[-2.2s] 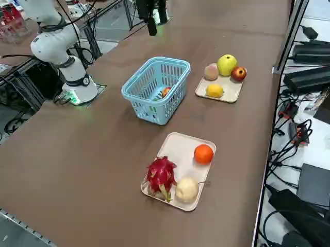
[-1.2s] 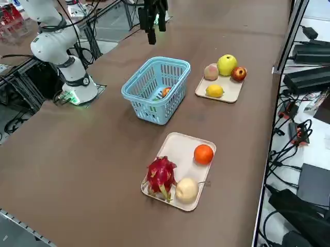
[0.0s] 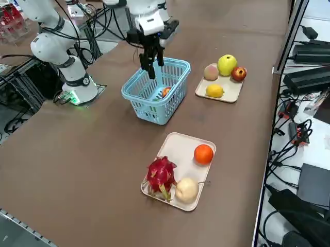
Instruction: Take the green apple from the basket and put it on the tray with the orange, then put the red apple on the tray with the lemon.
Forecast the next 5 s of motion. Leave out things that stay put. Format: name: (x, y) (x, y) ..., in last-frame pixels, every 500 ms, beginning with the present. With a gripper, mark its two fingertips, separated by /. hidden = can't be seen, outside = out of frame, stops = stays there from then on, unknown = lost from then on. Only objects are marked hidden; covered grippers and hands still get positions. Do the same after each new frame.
green apple: (155, 105) (155, 105) (155, 105) (155, 105) (155, 105) (156, 103) (156, 99) (158, 99) (167, 109) (176, 118) (179, 131)
gripper: (152, 78)/(161, 65) (150, 90)/(158, 77) (152, 102)/(159, 90) (153, 108)/(160, 96) (153, 110)/(160, 98) (154, 113)/(161, 101) (156, 114)/(161, 105) (156, 99)/(161, 89) (155, 79)/(162, 70) (172, 116)/(178, 105) (179, 149)/(184, 137)

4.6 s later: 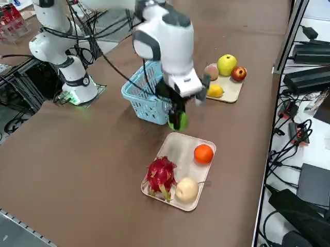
green apple: (178, 121) (179, 134) (180, 147) stops
gripper: (177, 128)/(182, 116) (179, 151)/(183, 139) (179, 155)/(185, 139) (180, 145)/(187, 129) (169, 99)/(177, 83) (160, 74)/(170, 62) (162, 79)/(173, 69) (163, 83)/(175, 74) (162, 88)/(174, 79) (162, 92)/(173, 83) (164, 96)/(175, 86)

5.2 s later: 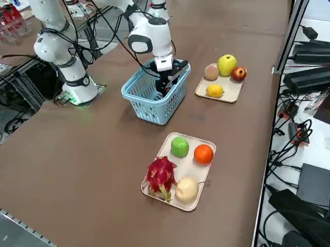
red apple: (168, 94) (167, 94) (167, 94) (166, 89) (164, 71) (168, 55) (190, 54) (207, 69) (213, 75) (215, 78) (216, 82)
gripper: (165, 98)/(176, 88) (165, 100)/(176, 91) (166, 101)/(176, 92) (167, 100)/(176, 91) (161, 83)/(171, 75) (163, 58)/(175, 51) (188, 59)/(199, 51) (208, 74)/(217, 66) (210, 83)/(218, 75) stops

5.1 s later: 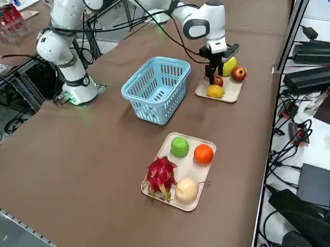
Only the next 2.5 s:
gripper: (212, 83)/(221, 74) (213, 74)/(223, 65) (202, 57)/(213, 48) (178, 51)/(188, 40) (167, 38)/(177, 27) (145, 38)/(157, 27)

